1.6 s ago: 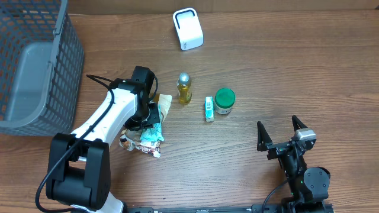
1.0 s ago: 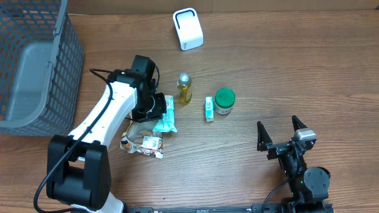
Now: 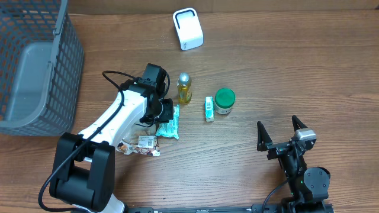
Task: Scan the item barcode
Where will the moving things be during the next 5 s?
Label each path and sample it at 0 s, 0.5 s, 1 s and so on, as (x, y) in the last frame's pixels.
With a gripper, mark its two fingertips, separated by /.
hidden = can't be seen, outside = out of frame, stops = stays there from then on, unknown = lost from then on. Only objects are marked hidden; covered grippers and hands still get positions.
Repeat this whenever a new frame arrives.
robot's left gripper: (163, 119)/(168, 119) (163, 121)/(163, 121) (159, 126)/(159, 126) (142, 124)/(142, 124) (142, 126)/(142, 126) (142, 120)/(143, 119) (137, 110)/(137, 110) (106, 87)/(112, 84) (90, 95)/(117, 81) stops

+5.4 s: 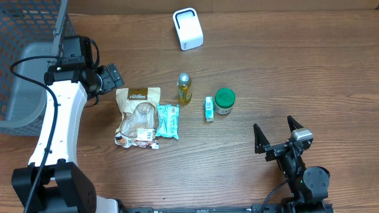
robot's right gripper: (257, 125)/(286, 117) (268, 125)/(302, 115) (281, 122)/(320, 111) (282, 118)/(322, 105) (278, 118)/(315, 103) (270, 97)/(304, 93) (256, 85)/(287, 92) (250, 75)/(279, 86) (245, 71)/(272, 85) (244, 72)/(271, 86) (233, 65)/(260, 79)

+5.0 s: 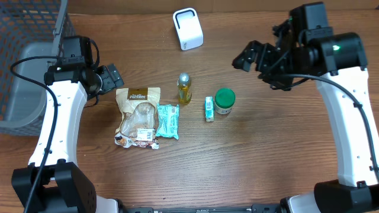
robot's right gripper: (233, 65)/(260, 79) (220, 65)/(251, 80) (219, 69)/(247, 85) (218, 77)/(244, 91) (217, 82)/(243, 95) (217, 86)/(242, 98) (217, 90)/(242, 102) (216, 92)/(240, 104) (215, 89)/(239, 101) (216, 93)/(241, 103) (219, 95)/(237, 101)

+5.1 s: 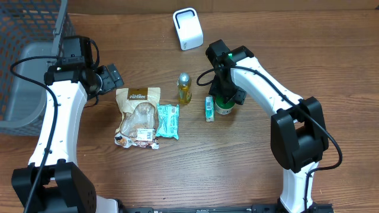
white jar with green lid: (224, 102) (231, 102) (238, 102) (238, 102) (236, 101) (235, 100) (234, 99) stops
robot's right gripper: (219, 95)/(237, 101) (228, 93)/(245, 100) (233, 91)/(258, 103) (225, 100)/(248, 109) (229, 99)/(246, 105) (228, 100)/(246, 101) (221, 97)/(246, 100) (226, 96)/(241, 101) (225, 97)/(242, 99) (219, 93)/(244, 99) (222, 98)/(241, 102)

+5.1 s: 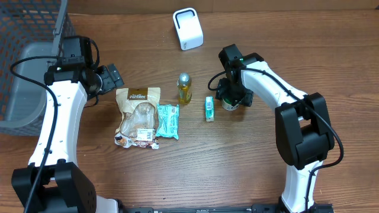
white jar with green lid: (232, 98) (232, 98) (232, 98) (233, 99) (234, 104) (234, 110) (227, 115) (218, 120) (215, 121) (215, 120) (218, 112)
robot's right gripper: (223, 99)/(241, 103) (222, 97)/(242, 102) (224, 98)/(241, 102) (225, 101)/(241, 105) (224, 107)/(239, 117) (224, 111)/(238, 121) (222, 113)/(236, 123) (205, 119)/(221, 128) (205, 118)/(220, 127) (206, 121)/(221, 130) (204, 112)/(219, 121)

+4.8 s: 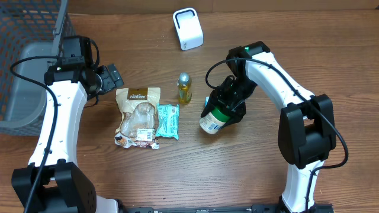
white jar with green lid: (214, 120) (224, 101) (219, 56) hidden hidden hidden (183, 4) (183, 8) (198, 14) (253, 34) (300, 74)
robot's right gripper: (205, 117)/(220, 126) (215, 95)/(227, 106) (210, 50)/(220, 57) (182, 22)/(198, 21) (181, 20)/(197, 18) (178, 6)/(193, 5) (176, 7)/(191, 5) (177, 15)/(191, 13) (186, 11)/(200, 10) (238, 16)/(255, 18) (301, 74)/(317, 82)

